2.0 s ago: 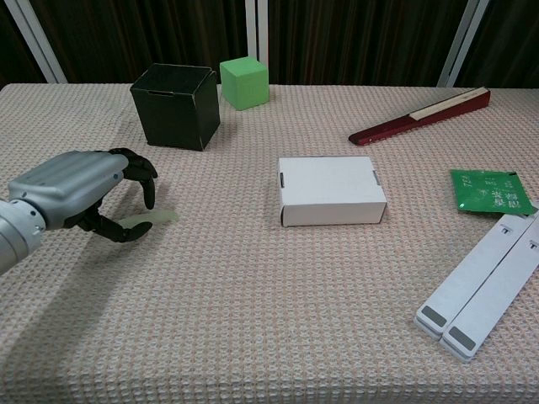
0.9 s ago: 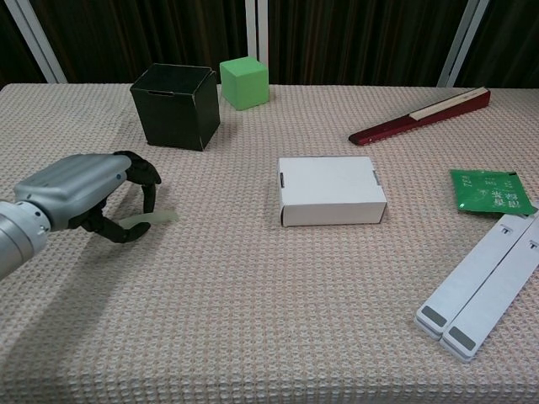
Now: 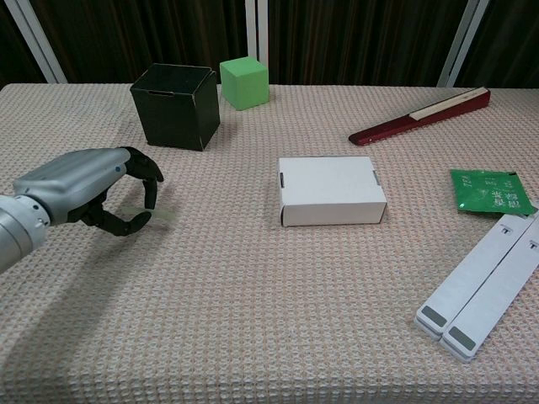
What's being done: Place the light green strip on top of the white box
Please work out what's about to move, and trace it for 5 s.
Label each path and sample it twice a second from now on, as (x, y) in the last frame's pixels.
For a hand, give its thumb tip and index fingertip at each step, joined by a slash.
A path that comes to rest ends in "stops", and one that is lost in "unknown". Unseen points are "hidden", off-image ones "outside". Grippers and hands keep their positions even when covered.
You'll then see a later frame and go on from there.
light green paper strip: (148, 212) (158, 162) (258, 167) (313, 163) (321, 172) (326, 176) (329, 168) (334, 170) stops
left robot hand: (149, 215)/(149, 208) (159, 162)/(160, 155) (256, 168)/(258, 161) (311, 163)/(312, 156) (318, 172)/(319, 166) (321, 176)/(325, 169) (319, 170)/(331, 161) (323, 166)/(334, 148) (269, 131)/(281, 101) (41, 195)/(67, 103) outside

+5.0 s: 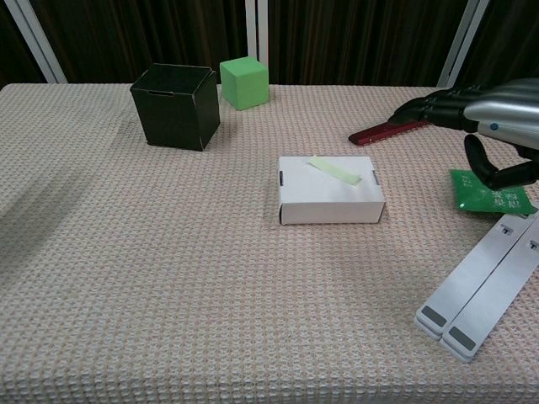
right robot hand: (470, 137)/(390, 121) (424, 158)/(368, 167) (407, 161)/(357, 171) (397, 165)/(351, 174) (396, 171)/(350, 180) (401, 168)/(353, 176) (403, 171)/(356, 180) (405, 173)/(359, 181) (406, 170)/(359, 178) (403, 174)/(356, 182) (398, 169)/(352, 177)

